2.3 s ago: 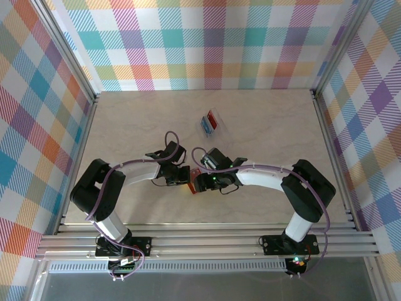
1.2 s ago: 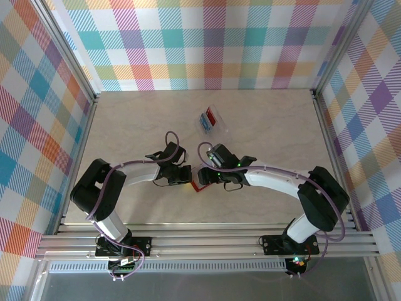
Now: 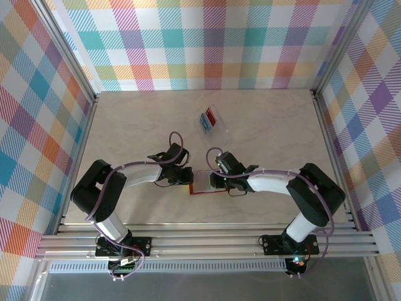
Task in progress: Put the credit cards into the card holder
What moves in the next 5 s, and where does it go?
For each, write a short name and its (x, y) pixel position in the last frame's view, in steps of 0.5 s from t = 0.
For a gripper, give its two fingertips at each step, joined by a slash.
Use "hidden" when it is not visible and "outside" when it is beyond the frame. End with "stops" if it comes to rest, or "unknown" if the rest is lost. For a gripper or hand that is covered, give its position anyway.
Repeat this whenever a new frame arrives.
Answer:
red credit card: (211, 117) (211, 117) (211, 117) (211, 118) (211, 118) (209, 119) (206, 120) (206, 120) stops
clear plastic card stand: (214, 125) (214, 125) (214, 125) (214, 126) (213, 127) (211, 128) (209, 129) stops
blue credit card: (205, 123) (205, 123) (205, 123) (205, 124) (205, 124) (203, 125) (201, 127) (200, 126) (199, 127) stops
robot's left gripper: (189, 181)/(191, 181) (190, 181)/(194, 181) (182, 182)/(189, 181) (176, 181)/(190, 180) (175, 178)/(189, 177) stops
robot's right gripper: (213, 180)/(218, 180) (210, 160)/(221, 160) (206, 115)/(216, 114) (204, 113)/(214, 111) (204, 116)/(214, 114) (204, 118)/(213, 115) (199, 119)/(208, 117) (201, 119)/(207, 118) (201, 119)/(209, 118) (200, 122)/(207, 121) (199, 123)/(205, 123)

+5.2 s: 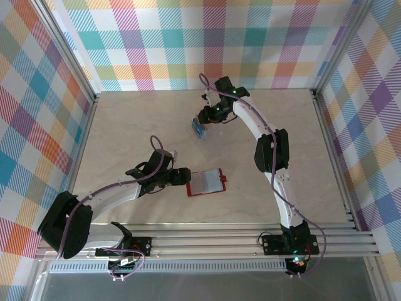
red credit card: (203, 122) (203, 122) (203, 122) (203, 122) (203, 122) (203, 122) (204, 121) (206, 118) (209, 115) (212, 125) (210, 161)
robot's right gripper: (200, 123)/(204, 123) (200, 123)/(204, 123) (200, 123)/(203, 123) (200, 123)/(203, 123) (201, 123)/(204, 123) (202, 124)/(203, 124) (203, 123)/(203, 123) (207, 118)/(207, 118) (213, 116)/(213, 116) (217, 121)/(217, 121) (213, 160)/(213, 160)

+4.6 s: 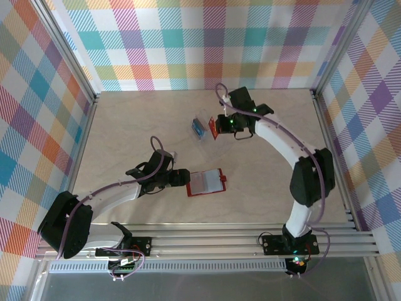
red credit card: (213, 128) (209, 169) (208, 173) (209, 176) (209, 178) (207, 178) (206, 177) (208, 178) (211, 179) stops
robot's left gripper: (174, 177)/(187, 176) (182, 182)/(186, 181) (189, 185)/(191, 184) stops
robot's right gripper: (217, 128)/(217, 128) (213, 168)/(214, 168) (212, 173)/(212, 173) (212, 177)/(212, 177) (208, 180)/(211, 180) (206, 178)/(211, 177) (207, 175)/(207, 175) (212, 176)/(212, 176) (214, 177)/(214, 177) stops

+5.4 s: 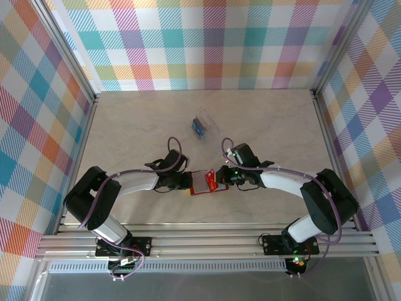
red credit card: (212, 181) (210, 181) (209, 181) (206, 179) (201, 180) stops
robot's right gripper: (215, 179)/(216, 179) (214, 179)/(214, 179) (212, 179)/(213, 179) (211, 177)/(211, 177) (206, 179)/(206, 179) (202, 180)/(205, 180) (207, 174)/(216, 173) (211, 173)/(220, 172) (213, 174)/(213, 174) (209, 174)/(209, 174) (214, 176)/(220, 175)

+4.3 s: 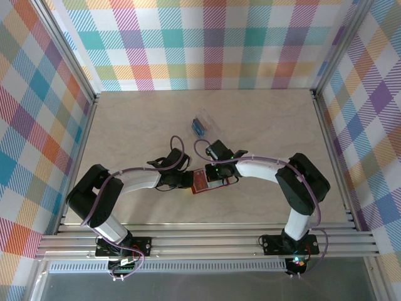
robot's right gripper: (210, 175)/(210, 175) (212, 173)/(217, 172) (213, 180)/(221, 178) (214, 178)/(214, 178) (205, 179)/(206, 178) (197, 186)/(204, 184) (191, 189)/(197, 188) (195, 171)/(204, 169) (203, 179)/(207, 178) (199, 169)/(208, 167) (197, 112)/(207, 110)

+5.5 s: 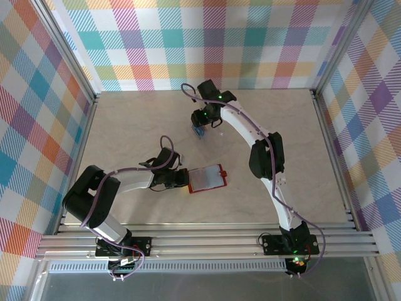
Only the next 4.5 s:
red credit card: (200, 126) (200, 126) (199, 127) (198, 127) (198, 127) (197, 122) (209, 114) (210, 136) (212, 158) (214, 180)
robot's right gripper: (196, 123)/(205, 119) (194, 127)/(202, 124) (195, 125)/(201, 124) (196, 125)/(200, 124) (196, 123)/(199, 123) (201, 120)/(201, 120) (212, 113)/(212, 113) (223, 160)/(223, 160) (219, 176)/(219, 176) (218, 179)/(218, 179)

